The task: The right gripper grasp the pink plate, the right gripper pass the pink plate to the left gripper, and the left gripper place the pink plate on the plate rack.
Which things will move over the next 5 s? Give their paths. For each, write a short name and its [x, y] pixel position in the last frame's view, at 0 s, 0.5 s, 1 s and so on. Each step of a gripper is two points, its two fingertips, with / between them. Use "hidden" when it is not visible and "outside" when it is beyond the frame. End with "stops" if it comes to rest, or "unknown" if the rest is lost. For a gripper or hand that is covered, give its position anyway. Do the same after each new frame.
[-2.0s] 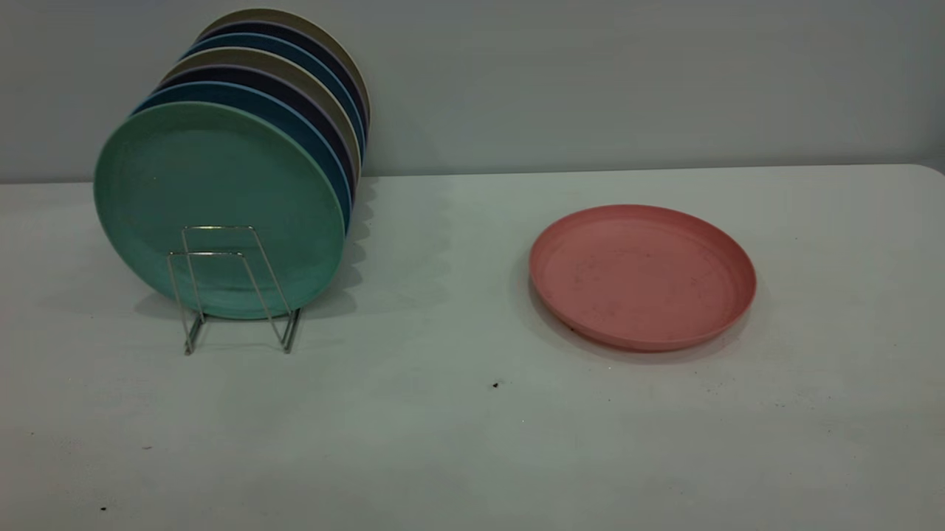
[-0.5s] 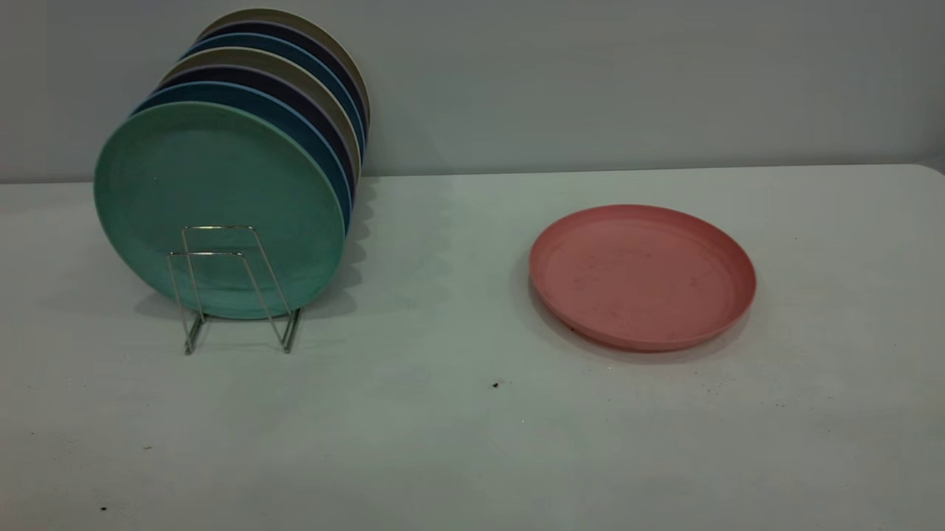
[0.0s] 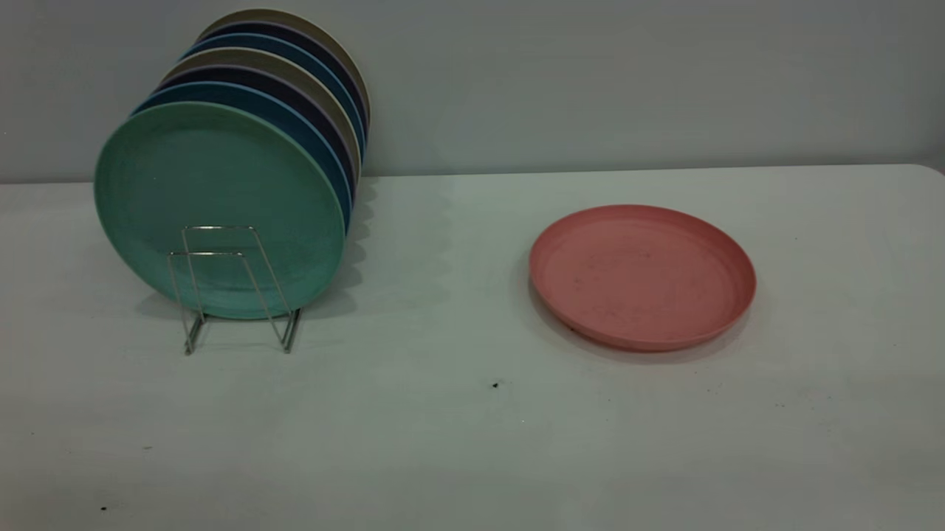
pink plate: [642, 277] [642, 277] [642, 277] [642, 277] [642, 277] [637, 275] [622, 269] [578, 259] [537, 240] [529, 215] [521, 189]
robot's left gripper: outside outside outside [301, 134]/[350, 124] [393, 197]/[443, 195] [397, 194]/[447, 189] [401, 191]/[452, 185] [407, 177]/[459, 165] [436, 211]/[473, 196] [450, 188]/[455, 186] [426, 127]/[429, 127]
robot's right gripper: outside outside [913, 140]/outside [763, 200]/[812, 214] [756, 239]/[794, 263] [726, 279]/[759, 304] [725, 293]/[727, 295] [674, 278]/[674, 279] [629, 274]/[630, 275] [631, 205]/[637, 216] outside

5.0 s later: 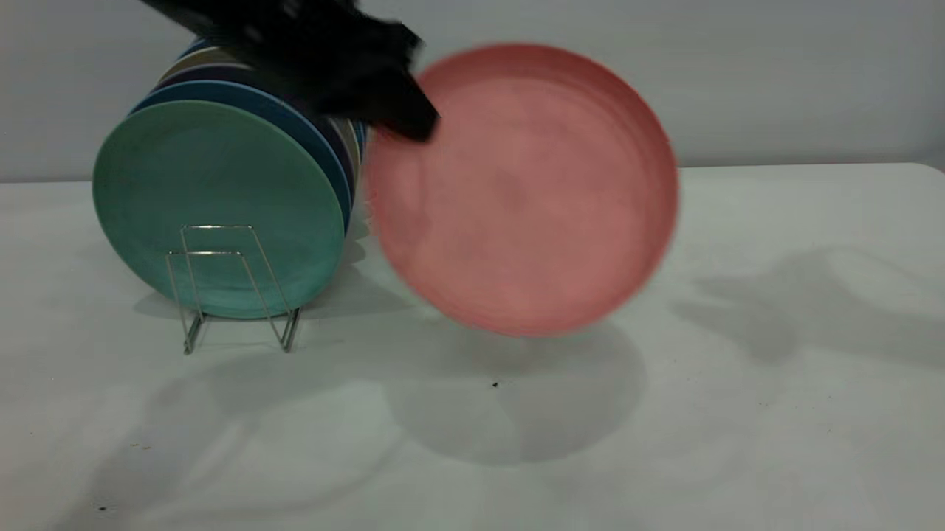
pink plate: [521, 189] [388, 167] [254, 145] [147, 124] [142, 107] [145, 117] [155, 148] [181, 195] [204, 235] stops
robot's left gripper: [426, 127]/[429, 127] outside outside [159, 14]/[158, 19] outside outside [165, 31]/[164, 36] [167, 25]/[164, 52] outside/[158, 41] outside outside

